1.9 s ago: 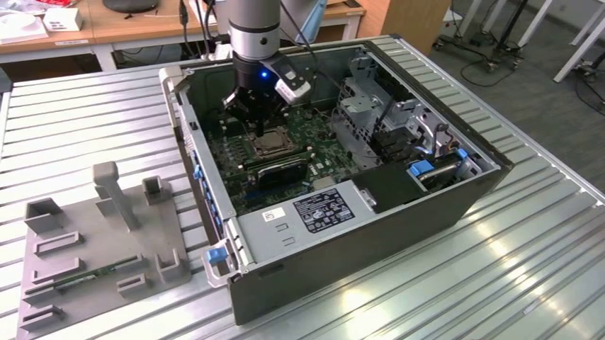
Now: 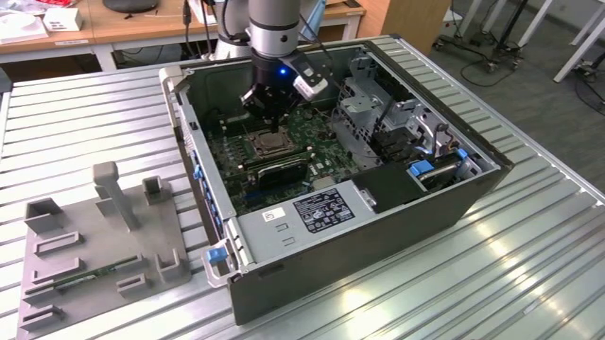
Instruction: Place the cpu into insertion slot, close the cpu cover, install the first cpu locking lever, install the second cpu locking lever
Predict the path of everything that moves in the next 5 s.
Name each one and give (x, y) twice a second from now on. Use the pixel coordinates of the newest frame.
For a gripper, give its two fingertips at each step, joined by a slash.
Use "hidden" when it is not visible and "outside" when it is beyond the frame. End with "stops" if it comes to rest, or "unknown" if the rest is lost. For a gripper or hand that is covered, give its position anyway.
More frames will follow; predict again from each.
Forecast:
gripper: (275, 131)/(274, 132) (276, 131)/(276, 131) (276, 131)/(276, 131) (276, 130)/(276, 130) (276, 128)/(276, 128) (276, 127)/(276, 127) (276, 127)/(276, 127) (276, 127)/(276, 127) (275, 127)/(275, 127) (269, 129)/(269, 129) (261, 131)/(261, 131)

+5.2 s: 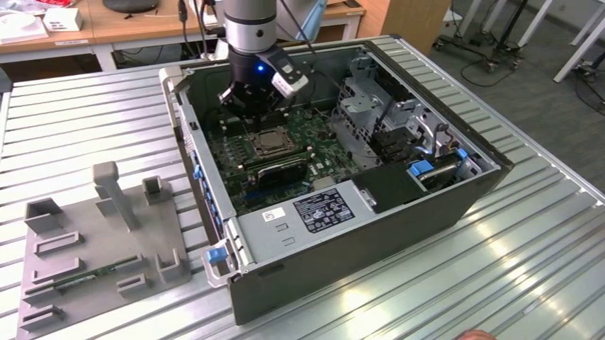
gripper: (257, 132)/(257, 132) (249, 134)/(249, 134) (248, 134)/(248, 134) (248, 134)/(248, 134) (247, 133)/(247, 133) (246, 132)/(245, 132) (243, 130)/(243, 130) stops

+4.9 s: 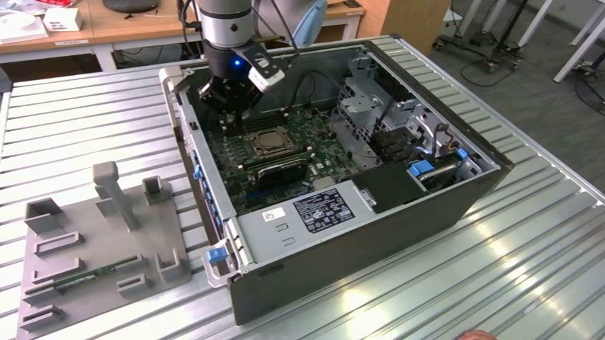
metal CPU locking lever: (244, 127) (244, 127) (244, 127) (244, 127) (244, 127) (244, 127) (245, 127) (248, 125) (253, 123) (260, 123) (261, 123)

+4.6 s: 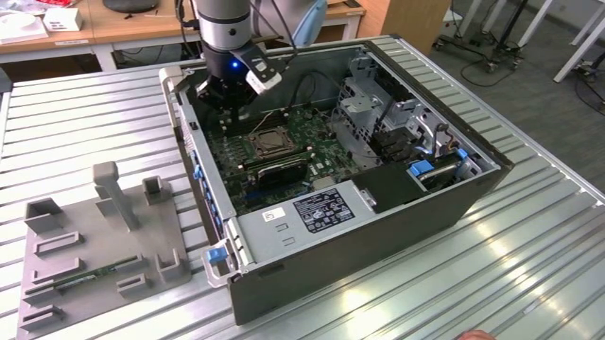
gripper: (236, 122)/(236, 122) (241, 121)/(240, 121) (247, 120)/(247, 120) (255, 120)/(254, 120) (260, 119)/(260, 119) stops

